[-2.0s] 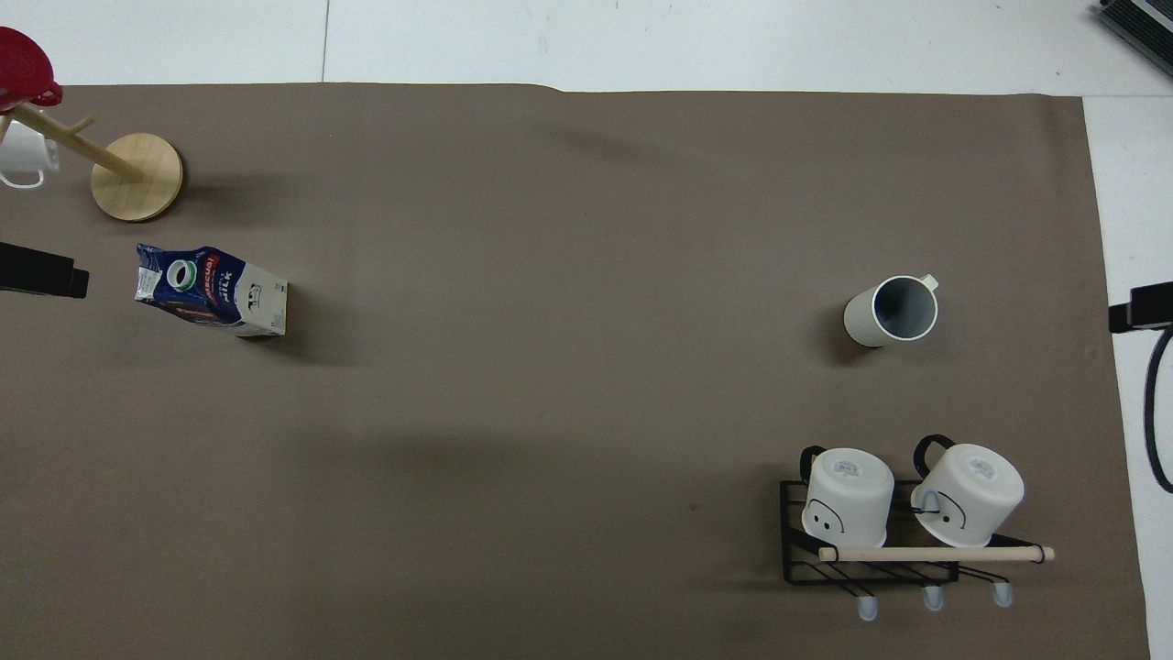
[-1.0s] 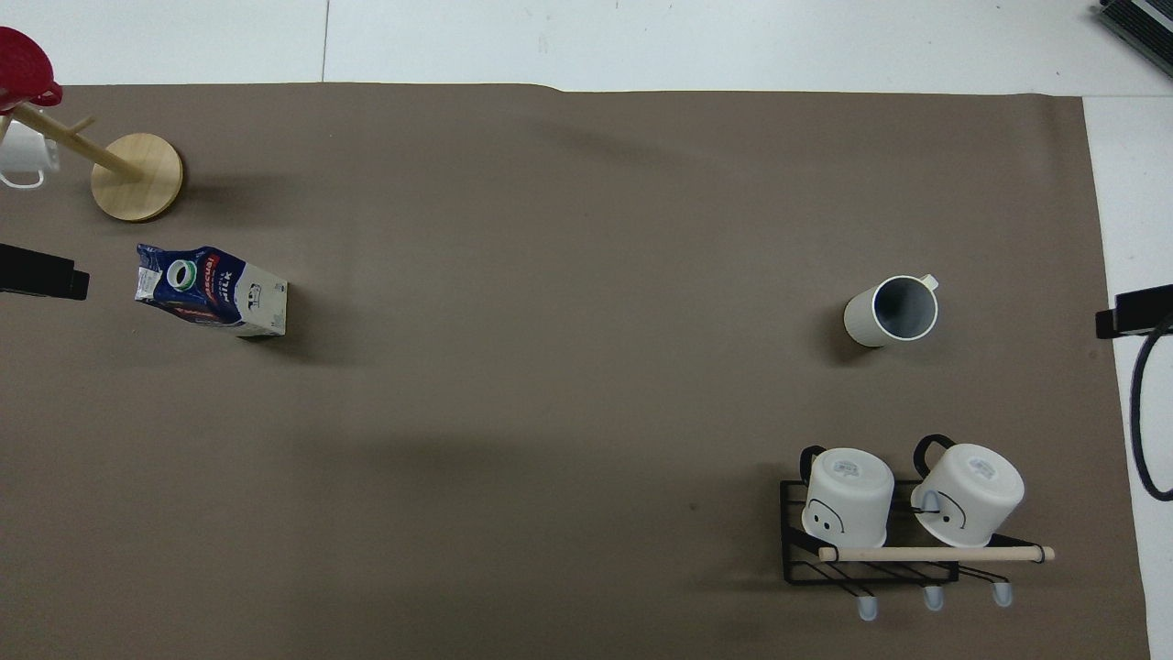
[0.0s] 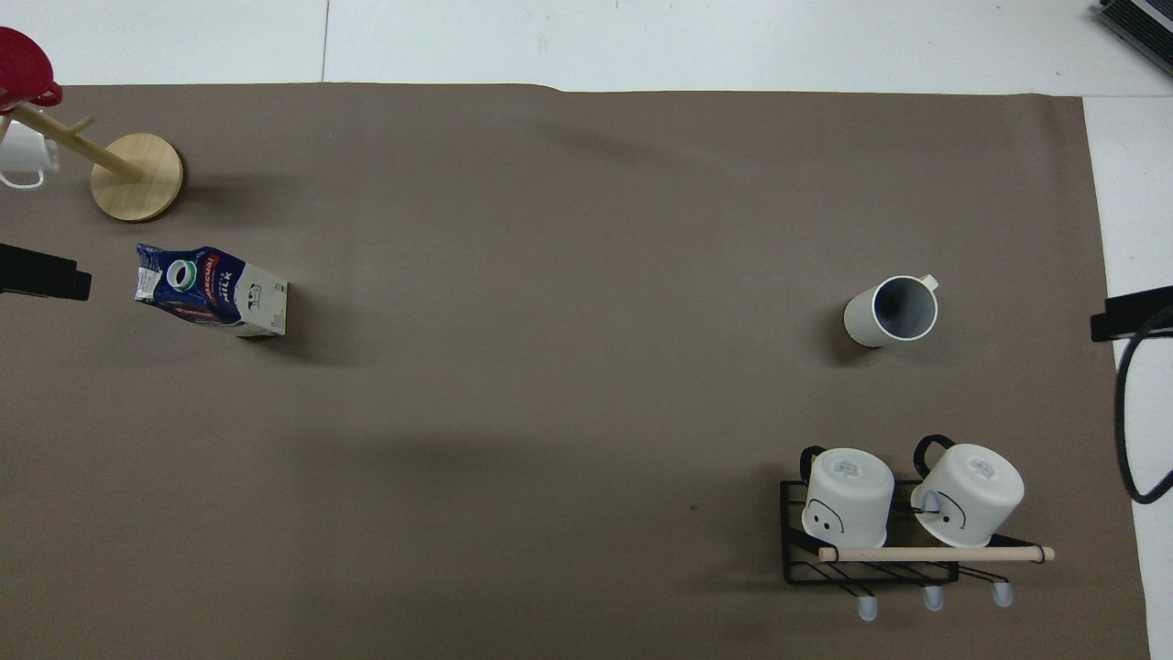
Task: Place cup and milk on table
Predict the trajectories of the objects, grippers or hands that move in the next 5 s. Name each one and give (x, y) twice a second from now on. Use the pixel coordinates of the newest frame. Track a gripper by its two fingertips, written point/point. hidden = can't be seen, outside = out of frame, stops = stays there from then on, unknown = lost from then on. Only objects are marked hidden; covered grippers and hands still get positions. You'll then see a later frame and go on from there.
robot's right gripper: outside/(1102, 327) outside/(1101, 327) outside/(1101, 328) outside/(1100, 329) outside/(1099, 329) outside/(1094, 330) outside/(1077, 325) (1026, 303)/(939, 305) (921, 291)/(849, 295) (898, 312)/(831, 315) (880, 311)/(846, 312)

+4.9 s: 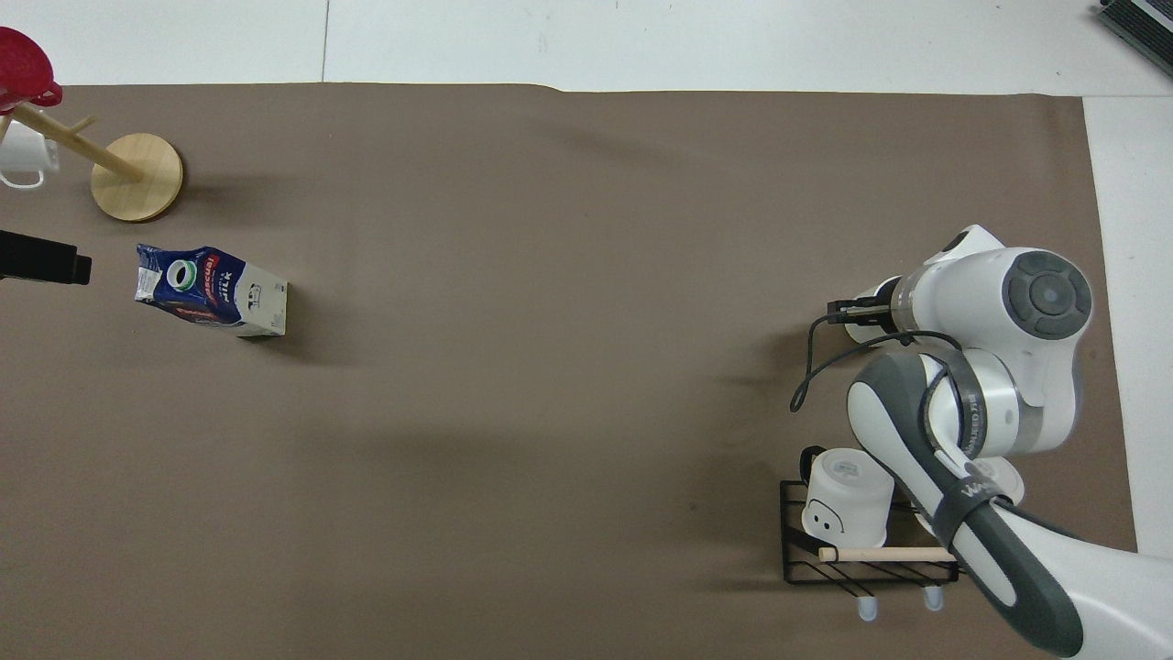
white cup with grey interior: (891, 312) (891, 310) (844, 303) hidden hidden hidden hidden hidden hidden hidden (645, 335)
robot's left gripper: (71, 267)/outside (74, 268)/outside (77, 271)/outside (78, 271)/outside (78, 271)/outside (78, 271)/outside (93, 260)/outside (170, 246)/(80, 239) (213, 261)/(133, 255) (223, 274)/(150, 269) (201, 268)/(165, 263)
robot's right gripper: (882, 310)/(844, 312) (863, 303)/(861, 303) (821, 292)/(818, 292) (693, 311)/(690, 310) (622, 337)/(619, 336) (616, 328)/(613, 328) (617, 331)/(614, 331) (617, 333)/(614, 333) (619, 334)/(611, 333) (666, 321)/(604, 311) (788, 307)/(706, 290)

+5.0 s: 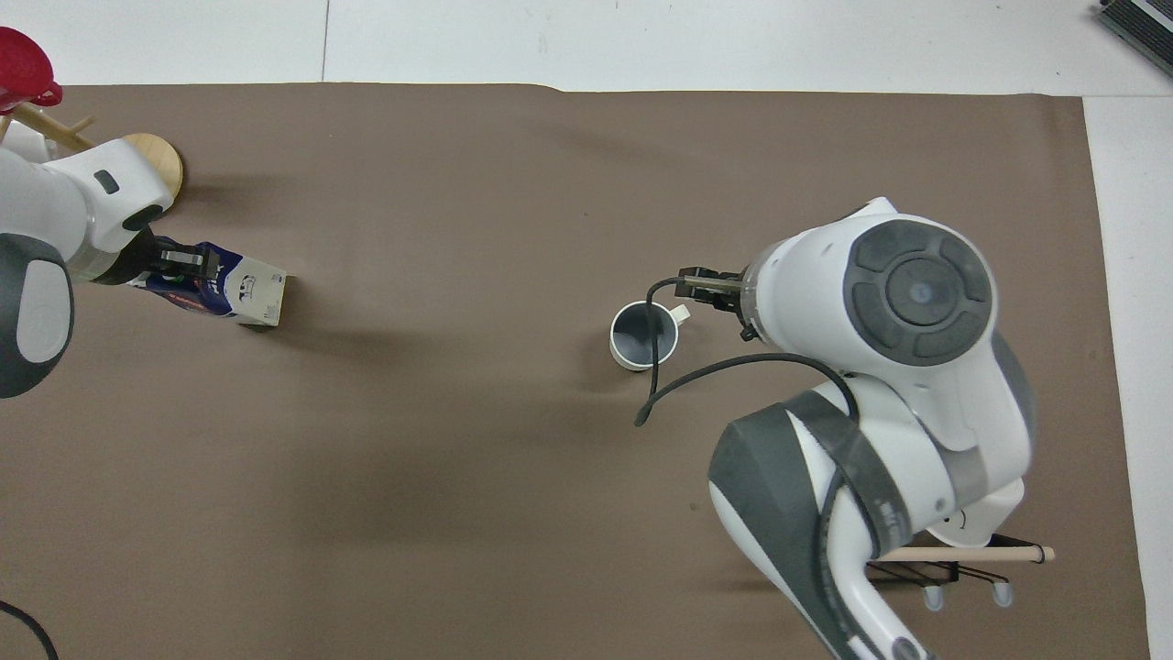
blue and white milk carton: (211, 282) (335, 278) (459, 292) (537, 308) (558, 311) (563, 314) stops
robot's left gripper: (201, 267)/(165, 262) (319, 253)/(285, 251) (469, 274)/(435, 274) (546, 289)/(514, 290) (562, 290)/(531, 290) (562, 298)/(531, 298) (582, 300)/(513, 299) (536, 284)/(447, 287) (328, 256)/(230, 256) (122, 257)/(14, 256) (64, 278)/outside
robot's right gripper: (793, 307)/(710, 290) (959, 329)/(863, 318) (1090, 350)/(991, 342) (1163, 337)/(1063, 328) outside/(1118, 291) outside/(1107, 308) outside/(1078, 308) outside/(1081, 310) outside/(1074, 315) stops

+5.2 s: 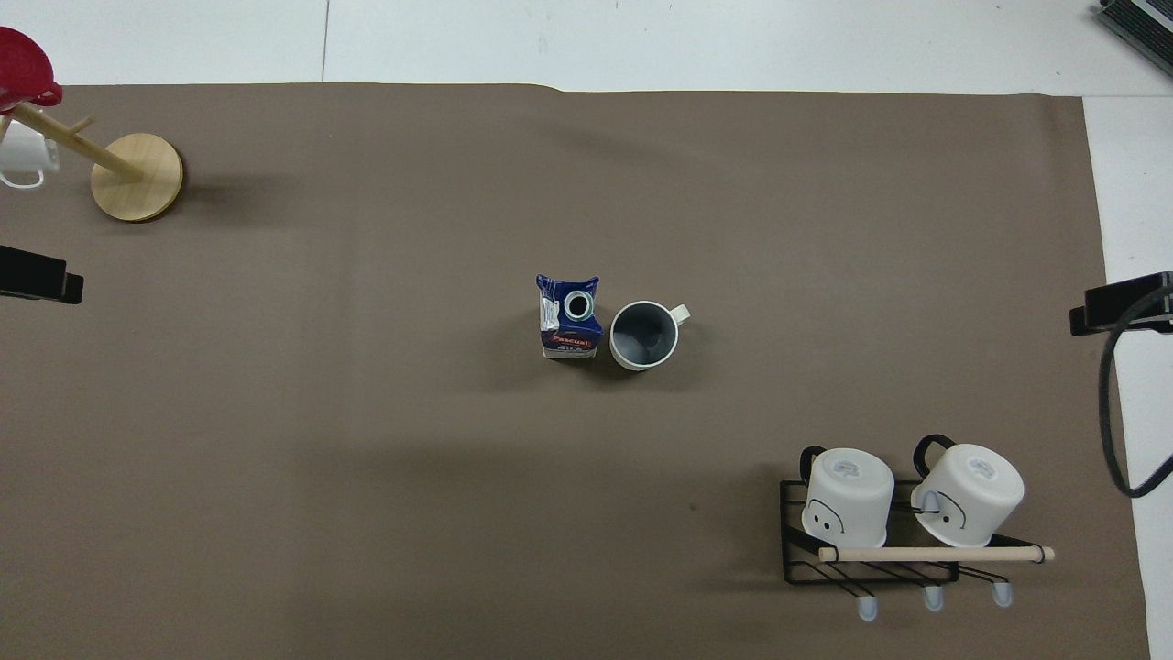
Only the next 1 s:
robot's left gripper: (63, 286)/outside (63, 300)/outside (60, 311)/outside

